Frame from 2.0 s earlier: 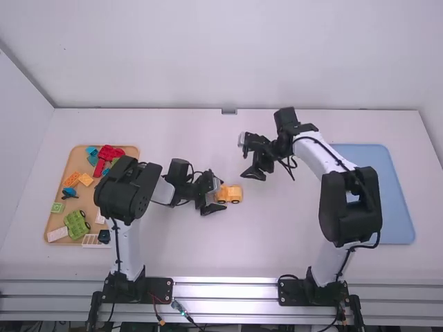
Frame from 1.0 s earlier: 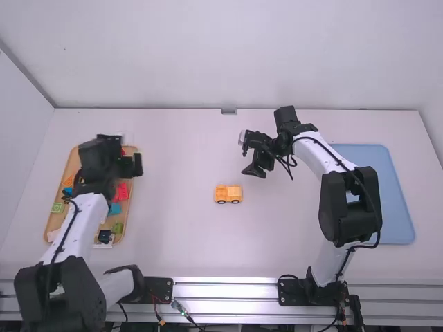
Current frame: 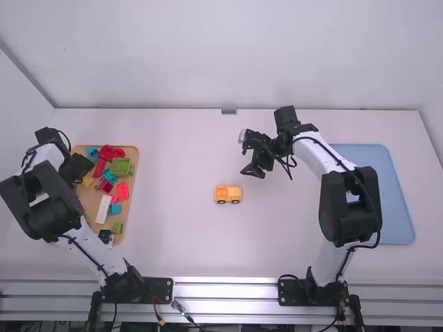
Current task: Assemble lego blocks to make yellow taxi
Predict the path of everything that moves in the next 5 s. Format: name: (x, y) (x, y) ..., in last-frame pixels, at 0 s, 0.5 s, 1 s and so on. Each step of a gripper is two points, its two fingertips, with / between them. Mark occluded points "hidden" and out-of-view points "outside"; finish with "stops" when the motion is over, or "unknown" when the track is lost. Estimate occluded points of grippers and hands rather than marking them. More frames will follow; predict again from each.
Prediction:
small yellow block: (86, 179) hidden hidden hidden (138, 145) (204, 151) (223, 153) (225, 151) stops
robot's left gripper: (74, 185)/(89, 170) (81, 189)/(93, 177) (85, 184)/(91, 178) (83, 172)/(89, 167) (145, 146)/(151, 147) (209, 154)/(211, 161) (226, 152)/(226, 159) (226, 150)/(226, 157) (226, 148)/(226, 156) (225, 142)/(227, 167) (197, 151)/(210, 165)
robot's right gripper: (242, 172)/(247, 148) (242, 172)/(247, 148) (242, 172)/(247, 149) (234, 162)/(241, 139) (227, 155)/(231, 133) (226, 167)/(222, 145) (228, 165)/(224, 144) (227, 156)/(225, 145) (225, 154)/(224, 147) (220, 144)/(220, 138) (222, 141)/(226, 137)

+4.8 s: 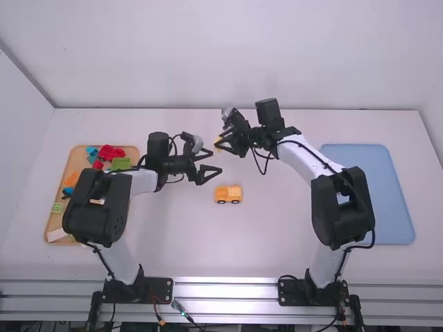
small yellow block: (219, 144) (227, 157) hidden hidden (197, 194) (197, 194) (197, 194) (197, 194) (197, 194) (198, 191) (197, 187)
robot's left gripper: (212, 153)/(221, 169) (167, 145)/(188, 153) (111, 148)/(141, 144) (107, 159)/(136, 153) (107, 159)/(137, 153) (113, 158)/(142, 154) (153, 160)/(176, 169) (196, 175)/(201, 198) (196, 181)/(198, 201) (197, 186)/(198, 192) (193, 184)/(200, 185)
robot's right gripper: (218, 142)/(220, 138) (223, 154)/(227, 150) (197, 177)/(199, 171) (194, 199)/(194, 193) (193, 194)/(194, 184) (193, 192)/(199, 169) (229, 145)/(248, 122) (270, 162)/(296, 148) (277, 166)/(302, 152) (271, 165)/(295, 148) (270, 160)/(295, 142)

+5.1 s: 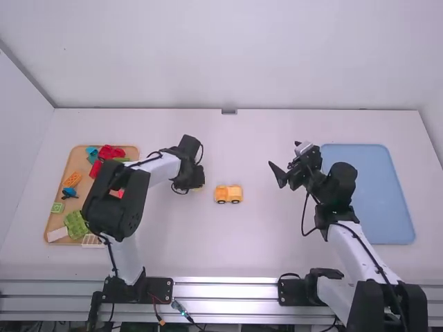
small yellow block: (197, 187) (195, 188) (195, 192) (195, 192) (195, 192) (195, 192) (195, 192) (195, 192) (195, 192) (200, 187) (213, 185)
robot's left gripper: (193, 185)/(200, 184) (194, 193)/(195, 186) (194, 203)/(197, 179) (187, 194)/(201, 172) (181, 143)/(206, 153) (193, 160)/(193, 184) (195, 173)/(196, 196) (195, 185)/(197, 201) (195, 189)/(195, 196) (198, 186)/(198, 193) (213, 182)/(213, 189)
robot's right gripper: (270, 161)/(295, 143) (270, 161)/(295, 143) (270, 161)/(295, 143) (270, 161)/(295, 143) (270, 161)/(295, 143) (270, 161)/(295, 143) (270, 161)/(295, 143) (270, 161)/(295, 143) (270, 162)/(295, 144) (262, 181)/(280, 157) (241, 201)/(245, 175)

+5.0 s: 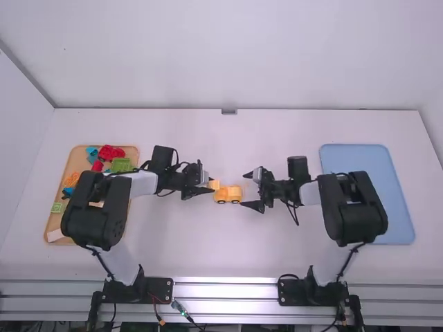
small yellow block: (214, 185) (220, 191) (221, 190) stops
robot's left gripper: (214, 182)/(214, 189) (219, 186)/(220, 194) (220, 187)/(221, 194) (221, 187)/(222, 194) (221, 184)/(223, 196) (221, 183)/(222, 184) (226, 189)/(226, 189) (228, 187)/(228, 187) (218, 167)/(219, 171) (170, 138)/(193, 151) (142, 148)/(169, 151)
robot's right gripper: (240, 203)/(242, 177) (230, 203)/(231, 178) (229, 197)/(229, 185) (228, 198)/(229, 184) (228, 198)/(229, 184) (228, 198)/(229, 184) (228, 198)/(229, 184) (230, 196)/(231, 182) (228, 197)/(229, 183) (229, 200)/(232, 177) (252, 192)/(261, 167)

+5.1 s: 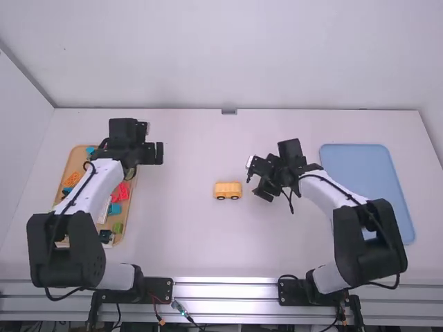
long orange-yellow block: (72, 180) (72, 180) (72, 180) (72, 180) (72, 180) (73, 180) (73, 180) hidden (67, 160) (105, 118) (211, 141)
robot's left gripper: (136, 149)/(163, 150) (62, 169)/(91, 157) (57, 171)/(77, 174) (64, 173)/(79, 179) (60, 181)/(74, 186) (68, 179)/(80, 185) (66, 183)/(78, 187) (68, 186)/(74, 188) (63, 169)/(70, 170) (103, 121)/(109, 125) (212, 140)/(213, 148)
robot's right gripper: (254, 190)/(263, 165) (256, 182)/(266, 157) (256, 182)/(265, 156) (256, 182)/(266, 156) (256, 182)/(266, 157) (256, 182)/(266, 157) (256, 182)/(266, 157) (256, 182)/(266, 157) (247, 179)/(256, 153) (246, 154)/(262, 131) (238, 155)/(246, 127)

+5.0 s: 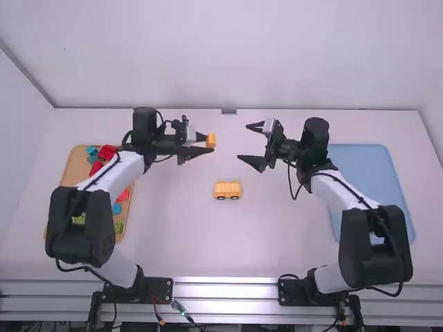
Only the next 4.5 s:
long orange-yellow block: (211, 141) (230, 156) (232, 153) (235, 150) (243, 157) (260, 178) (269, 190) (266, 189) stops
robot's left gripper: (212, 140)/(213, 148) (231, 157)/(232, 164) (232, 155)/(232, 162) (233, 152)/(233, 169) (212, 154)/(226, 173) (175, 138)/(199, 150) (172, 138)/(197, 150) (172, 138)/(197, 150) (173, 142)/(197, 155) (213, 162)/(217, 189)
robot's right gripper: (238, 155)/(246, 127) (229, 162)/(232, 139) (230, 162)/(231, 144) (228, 156)/(228, 149) (242, 150)/(245, 145) (252, 179)/(255, 172) (265, 191)/(267, 185) (260, 195)/(261, 181) (258, 184)/(265, 161) (269, 194)/(277, 170)

